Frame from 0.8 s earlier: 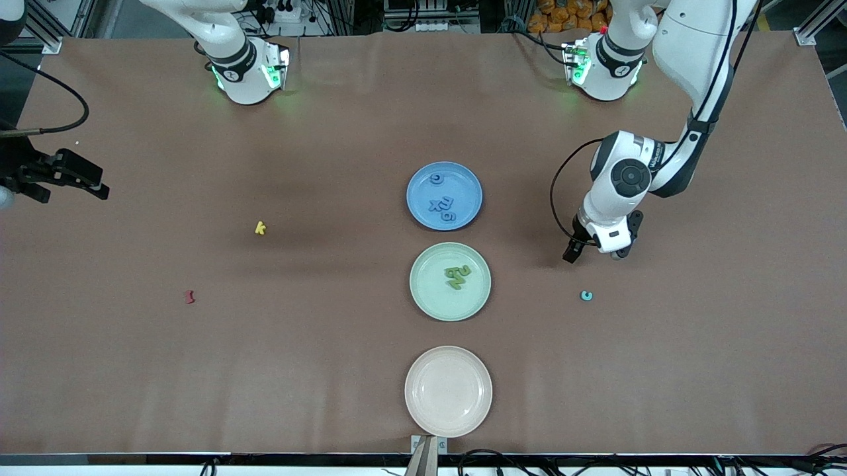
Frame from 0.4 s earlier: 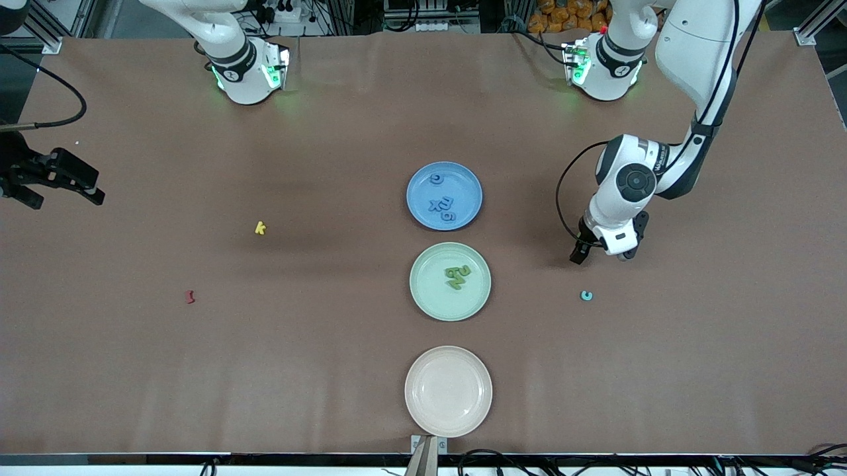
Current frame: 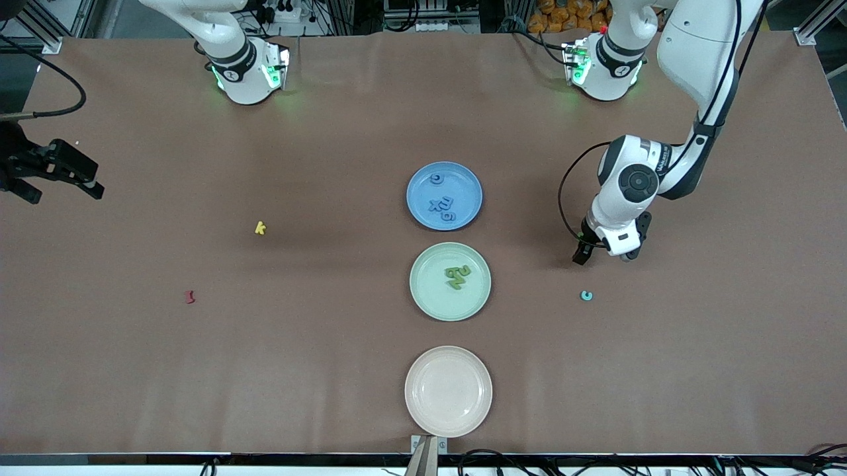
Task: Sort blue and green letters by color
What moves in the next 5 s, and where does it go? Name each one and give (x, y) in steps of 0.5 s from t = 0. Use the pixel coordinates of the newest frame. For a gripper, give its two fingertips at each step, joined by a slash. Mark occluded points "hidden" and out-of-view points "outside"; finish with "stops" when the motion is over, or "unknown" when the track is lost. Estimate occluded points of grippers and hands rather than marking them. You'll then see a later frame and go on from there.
small green letter: (581, 237) (581, 237) (581, 237) (580, 238) (578, 245) (576, 251) (548, 258) (504, 266) (464, 269) (446, 277) (442, 282)
robot's left gripper: (582, 254)/(593, 225) (582, 255)/(594, 226) (584, 258)/(594, 229) (580, 257)/(591, 228) (580, 257)/(589, 230) (582, 254)/(585, 244) (575, 269)/(577, 260) (522, 282)/(525, 273) (466, 270)/(470, 261) (471, 287)/(482, 261) (553, 318)/(562, 284)
robot's right gripper: (42, 199)/(100, 194) (52, 186)/(106, 185) (63, 191)/(116, 189) (66, 195)/(118, 193) stops

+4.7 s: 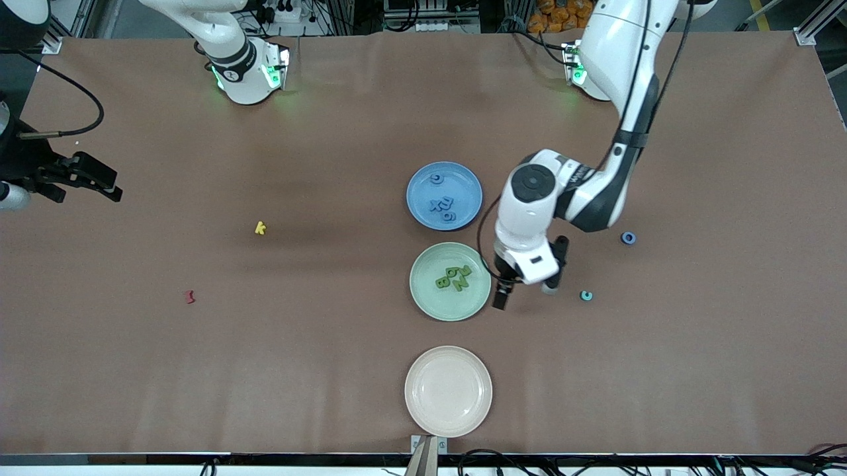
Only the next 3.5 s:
robot's left gripper: (501, 303)/(511, 271) (580, 324)/(592, 289) (613, 319)/(630, 285) (621, 284)/(649, 254) (636, 249)/(672, 226) (663, 231)/(703, 211) (690, 184)/(742, 171) (698, 171)/(754, 164)

